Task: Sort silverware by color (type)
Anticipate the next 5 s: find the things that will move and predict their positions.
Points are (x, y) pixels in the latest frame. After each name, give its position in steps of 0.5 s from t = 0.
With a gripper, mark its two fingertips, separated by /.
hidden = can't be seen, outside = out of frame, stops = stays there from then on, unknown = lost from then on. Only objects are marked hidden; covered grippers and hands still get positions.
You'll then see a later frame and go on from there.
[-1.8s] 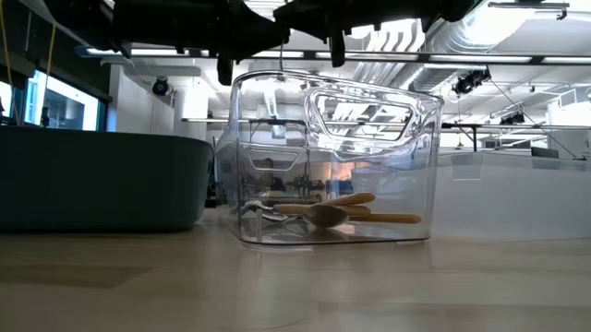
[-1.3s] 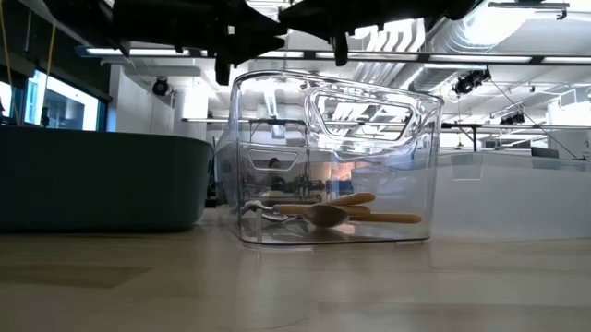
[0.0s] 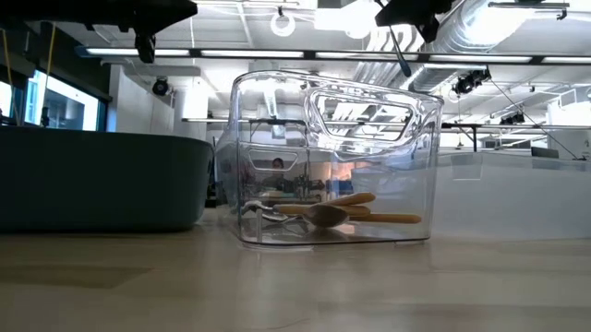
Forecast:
blue-gray plastic utensil: (392, 31) (457, 39) (513, 141) hidden hidden hidden hidden hidden hidden hidden hidden
robot's left gripper: (197, 8)/(197, 8) (197, 16)/(197, 16) (197, 16)/(197, 16) (197, 19)/(197, 19) stops
robot's right gripper: (379, 23)/(379, 23) (432, 42)/(432, 42) (487, 150)/(487, 150) (476, 202)/(476, 202) (475, 217)/(475, 216) (473, 217)/(472, 217) (486, 217)/(476, 216) (490, 154)/(476, 159) (506, 145)/(493, 150) (401, 86)/(400, 99) outside/(348, 16)

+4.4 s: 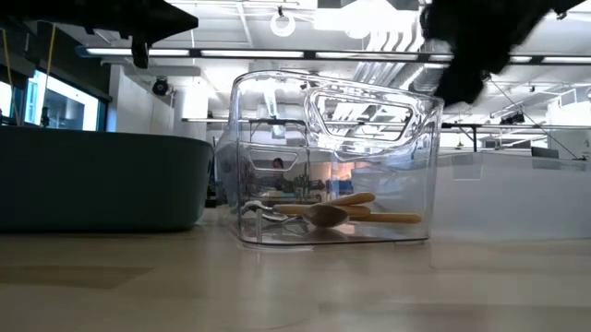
robot's left gripper: (197, 22)/(197, 22) (197, 21)/(197, 21) outside outside outside (196, 1)/(196, 1) stops
robot's right gripper: (435, 105)/(432, 120) (346, 10)/(352, 31) outside/(342, 21) (340, 6)/(340, 26) (340, 22)/(338, 45) (340, 29)/(339, 35) (340, 31)/(340, 31) (341, 28)/(341, 28) (341, 28)/(341, 28) (341, 32)/(341, 32) (341, 35)/(341, 35)

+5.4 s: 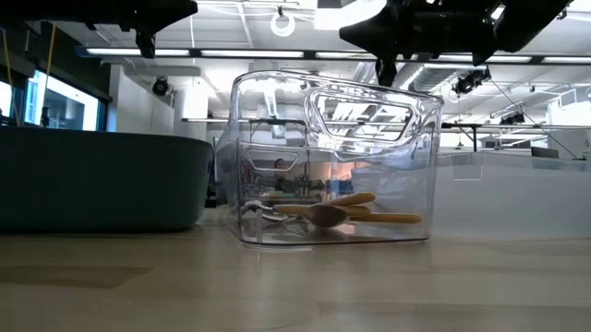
robot's left gripper: (197, 7)/(197, 7) (197, 9)/(197, 9) (197, 11)/(197, 11) (197, 17)/(197, 17) (197, 19)/(197, 19) (197, 18)/(197, 18) (197, 27)/(197, 27) (196, 33)/(196, 33) (196, 33)/(196, 33) (196, 37)/(196, 37) (192, 32)/(192, 32)
robot's right gripper: (341, 35)/(341, 35) (341, 51)/(341, 66) (336, 46)/(341, 72) (383, 86)/(398, 92) (396, 93)/(412, 98) (414, 131)/(432, 132) (424, 186)/(434, 186) (427, 199)/(432, 197) (428, 210)/(430, 209) (430, 213)/(432, 212) (431, 214)/(432, 213)

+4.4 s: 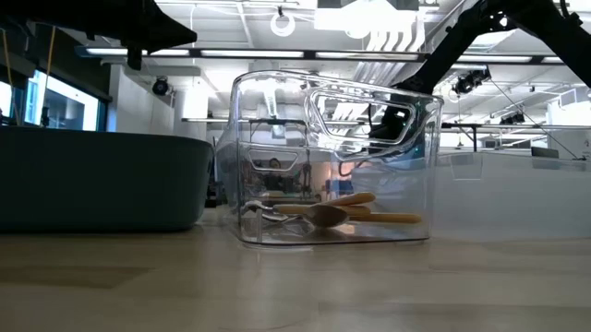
green plastic utensil: hidden hidden hidden hidden hidden hidden (333, 142) (336, 95) (336, 50) (334, 32) (334, 33)
robot's left gripper: (196, 36)/(196, 36) (193, 33)/(193, 33) (194, 23)/(194, 22) (194, 22)/(194, 22) (194, 22)/(194, 22) (194, 23)/(194, 23) (198, 30)/(198, 30) (203, 37)/(203, 37) (203, 34)/(203, 34) (203, 18)/(203, 18) (219, 12)/(219, 12)
robot's right gripper: (430, 213)/(432, 212) (431, 214)/(432, 213) (432, 213)/(432, 213) (433, 213)/(433, 213) (431, 213)/(431, 213) (363, 185)/(363, 185) (294, 103)/(294, 103) (307, 80)/(307, 80) (337, 30)/(337, 30) (331, 18)/(331, 18) (331, 12)/(331, 12)

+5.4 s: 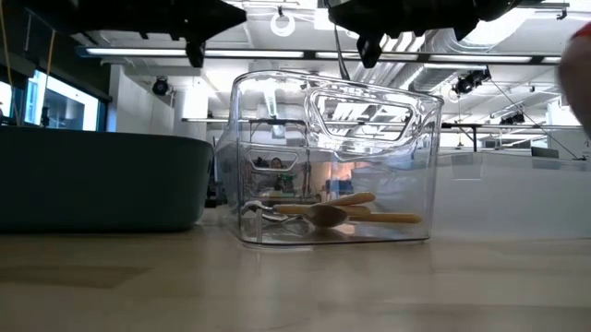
green plastic utensil: (335, 33) (335, 33) (335, 33) (335, 33) (335, 33) (335, 33) (348, 36) (386, 42) (463, 47) (495, 103) hidden
robot's left gripper: (245, 15)/(245, 15) (254, 23)/(254, 23) (254, 24)/(254, 24) (254, 24)/(254, 24) stops
robot's right gripper: (331, 17)/(331, 17) (331, 16)/(331, 16) (331, 16)/(331, 16) (331, 17)/(331, 17) (331, 17)/(331, 17) (331, 17)/(331, 17) (331, 17)/(331, 17) (362, 27)/(362, 27) (431, 28)/(431, 28) (464, 116)/(464, 116) (475, 170)/(475, 170)

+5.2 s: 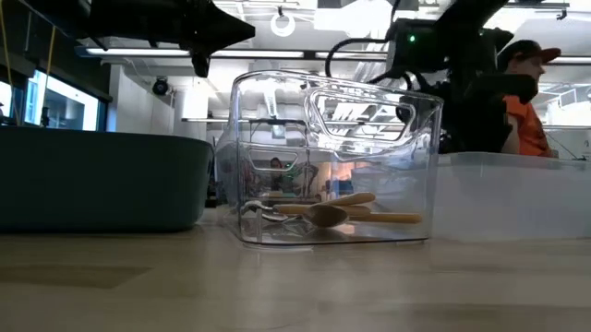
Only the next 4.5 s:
robot's right gripper: (473, 190)/(473, 190) (476, 220)/(476, 220) (475, 221)/(474, 221) (477, 221)/(473, 222) (483, 219)/(473, 221) (466, 146)/(458, 150) (461, 121)/(455, 126) (342, 26)/(344, 39) (337, 18)/(338, 33) (342, 13)/(342, 15)

